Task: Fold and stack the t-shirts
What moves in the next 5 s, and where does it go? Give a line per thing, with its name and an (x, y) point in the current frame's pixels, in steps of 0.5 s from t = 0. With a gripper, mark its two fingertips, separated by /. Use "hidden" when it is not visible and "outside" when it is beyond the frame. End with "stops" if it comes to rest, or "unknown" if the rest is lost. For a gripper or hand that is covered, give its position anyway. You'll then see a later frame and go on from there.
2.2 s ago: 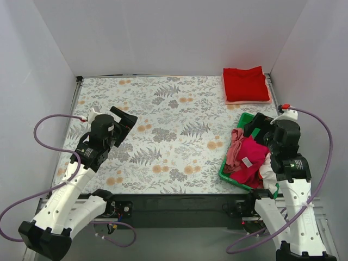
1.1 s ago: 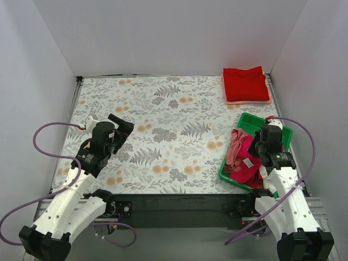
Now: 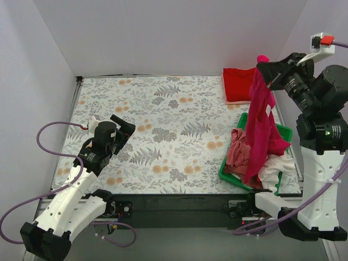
magenta t-shirt: (262, 123) (239, 105) (193, 104) (170, 117) (180, 122) (185, 123) (186, 121) (186, 109) (182, 96) (181, 92) (174, 66)
robot's left gripper: (122, 141)/(134, 125) (124, 140)/(135, 124) (130, 141)/(142, 127) (128, 148)/(139, 133) (136, 153)/(149, 140) (147, 139)/(157, 130) (149, 126)/(150, 125) (115, 70)/(115, 70) (74, 38)/(75, 37) (109, 20)/(110, 19) (86, 27)/(87, 26)
robot's right gripper: (260, 63)/(260, 63) (244, 32)/(244, 32) (167, 36)/(167, 36) (169, 62)/(169, 62) (216, 93)/(216, 93) (217, 100)/(217, 100) (220, 95)/(220, 95) (245, 63)/(245, 63) (273, 41)/(273, 41) (229, 28)/(229, 28) (227, 37)/(227, 37)

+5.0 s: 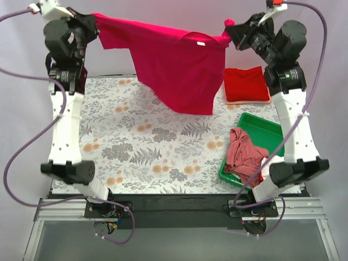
magenta t-shirt: (175, 61) (168, 112) (177, 157) (177, 157) (178, 156) (174, 149) (164, 153) (162, 154) (162, 152) (159, 139) (156, 123)
robot's left gripper: (91, 16)/(92, 15) (88, 120)/(90, 118) (95, 135)/(100, 120) (129, 162)/(138, 148) (134, 169)/(145, 154) (132, 132)/(143, 118) (126, 122)/(138, 109) (117, 127)/(129, 114) (120, 132)/(132, 120) (115, 113)/(126, 101) (110, 99)/(121, 88)
robot's right gripper: (228, 26)/(228, 26) (190, 146)/(191, 145) (182, 155)/(195, 148) (182, 141)/(197, 136) (187, 140)/(202, 138) (182, 150)/(196, 147) (162, 165)/(173, 156) (177, 125)/(190, 123) (189, 119)/(203, 119) (195, 111)/(208, 113) (196, 96)/(209, 98)

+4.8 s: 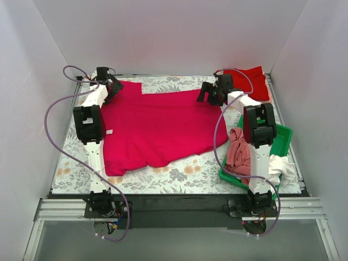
magenta t-shirt: (156, 125) (156, 122) (156, 122) (156, 122) (156, 122) (156, 121) (156, 116) (155, 111) stops
robot's left gripper: (110, 102)/(121, 91) (110, 99)/(122, 88) (128, 138)/(141, 124) (129, 175)/(140, 160) (123, 176)/(130, 167) (122, 165)/(123, 164) (121, 145)/(121, 144) (123, 120)/(124, 120) (119, 113)/(126, 105) (107, 132)/(117, 119) (115, 125)/(120, 117)
robot's right gripper: (197, 101)/(210, 104) (199, 94)/(212, 95) (199, 133)/(215, 133) (204, 145)/(219, 146) (204, 143)/(213, 143) (209, 142)/(209, 142) (207, 129)/(207, 129) (202, 108)/(202, 108) (198, 99)/(207, 98) (197, 107)/(210, 105) (199, 111)/(212, 110)

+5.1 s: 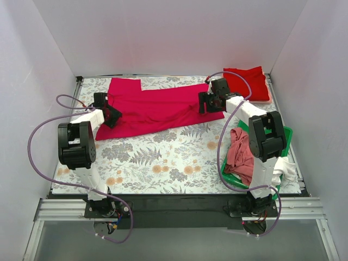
magenta t-shirt: (155, 109) (155, 109) (155, 109) (155, 109) (154, 109) (155, 115) (157, 122) (157, 123) (157, 125) stops
robot's left gripper: (116, 123)/(120, 117) (118, 120)/(119, 120) (115, 114)/(116, 113) (116, 117)/(116, 116) (112, 125)/(113, 124) (106, 147)/(106, 146) (105, 164)/(105, 163) (104, 167)/(104, 166) (103, 176)/(107, 161) (107, 151)/(111, 135) (106, 119)/(114, 106)
robot's right gripper: (200, 112)/(212, 110) (200, 112)/(213, 111) (199, 113)/(207, 112) (201, 114)/(201, 114) (208, 119)/(208, 119) (220, 136)/(220, 136) (227, 142)/(227, 142) (228, 142)/(228, 142) (225, 143)/(233, 142) (207, 127)/(223, 124) (194, 105)/(209, 102)

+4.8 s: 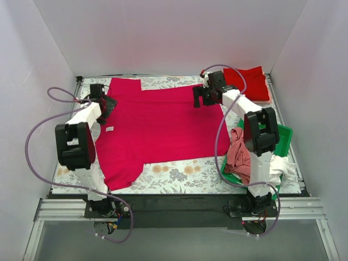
magenta t-shirt: (156, 128) (156, 128) (151, 124) stops
robot's left gripper: (106, 121)/(114, 107) (110, 111)/(119, 100) (107, 101)/(116, 90) (108, 99)/(118, 88) (105, 123)/(115, 107) (120, 168)/(129, 151) (119, 181)/(127, 162) (119, 180)/(126, 164) (115, 174)/(117, 170) (114, 173)/(115, 172) (113, 170)/(114, 169)
robot's right gripper: (195, 106)/(209, 103) (194, 103)/(209, 100) (191, 106)/(205, 104) (192, 98)/(207, 95) (206, 112)/(223, 112) (207, 129)/(223, 129) (207, 129)/(223, 129) (207, 132)/(223, 132) (206, 138)/(221, 137) (204, 154)/(218, 149) (209, 153)/(217, 151)

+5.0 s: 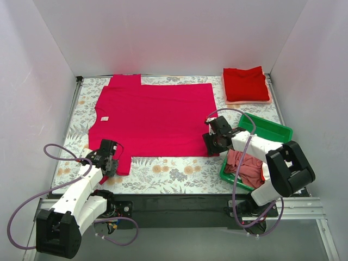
magenta t-shirt: (150, 123) (150, 123) (152, 121) (154, 116) (155, 111) (156, 109) (156, 109) (156, 109) (156, 109) (156, 112) (156, 122)
robot's left gripper: (113, 170)/(114, 169) (113, 169)/(114, 168) (113, 156)/(114, 155) (115, 139)/(115, 138) (115, 123)/(115, 122) (114, 110)/(115, 110) (119, 107)/(119, 106) (112, 103)/(126, 93) (112, 110)/(125, 99) (112, 126)/(123, 113) (112, 138)/(120, 122)
robot's right gripper: (208, 153)/(217, 151) (212, 152)/(213, 152) (212, 150)/(212, 150) (208, 137)/(208, 137) (209, 126)/(209, 126) (208, 119)/(208, 119) (209, 118)/(209, 118) (205, 111)/(221, 110) (188, 121)/(202, 117) (191, 122)/(205, 119) (193, 131)/(208, 128)

